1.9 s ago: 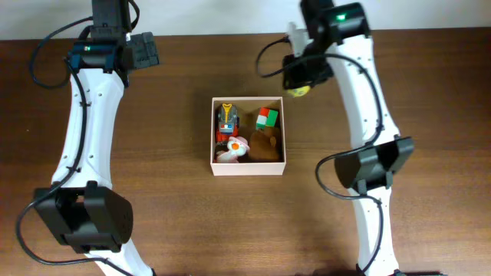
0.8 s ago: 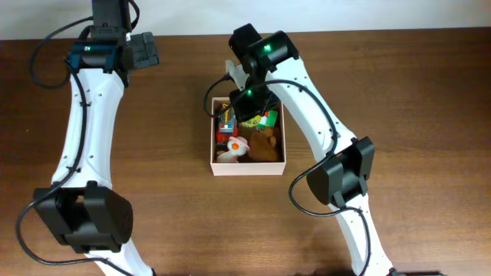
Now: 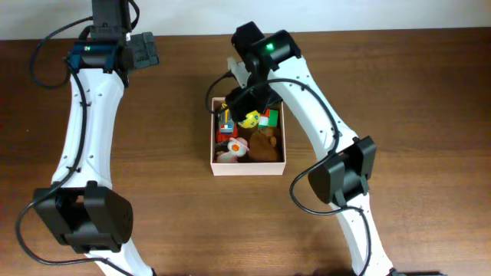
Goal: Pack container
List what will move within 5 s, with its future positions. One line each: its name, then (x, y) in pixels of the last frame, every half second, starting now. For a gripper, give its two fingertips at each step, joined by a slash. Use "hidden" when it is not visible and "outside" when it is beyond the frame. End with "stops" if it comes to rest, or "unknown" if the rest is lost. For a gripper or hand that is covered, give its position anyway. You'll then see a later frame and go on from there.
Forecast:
robot's right gripper: (235, 119)/(259, 108) (253, 109)/(259, 106) (252, 110)/(256, 108) (254, 119)/(256, 119) (246, 107)/(258, 103) (292, 60)/(326, 55) (305, 57)/(340, 54) (305, 56)/(340, 54) (305, 56)/(340, 54) (305, 56)/(340, 52) (320, 7)/outside

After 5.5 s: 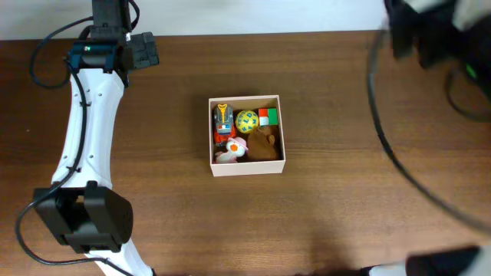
robot's right gripper: (389, 3)/outside (413, 110)/outside (365, 139)/(418, 125) (351, 164)/(398, 153) (351, 165)/(395, 160) (354, 165)/(396, 163) (353, 165)/(395, 164) (351, 168)/(393, 167) stops

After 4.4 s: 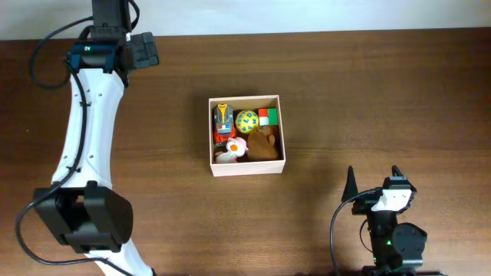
robot's left gripper: (105, 59)/(146, 51) (106, 61)/(146, 53) (63, 46)/(116, 32) (65, 127)/(117, 112) (97, 156)/(141, 145) (103, 171)/(145, 161) (106, 174)/(147, 164) (110, 175)/(150, 166) (111, 179)/(151, 170) (117, 177)/(158, 172) (117, 178)/(159, 172)

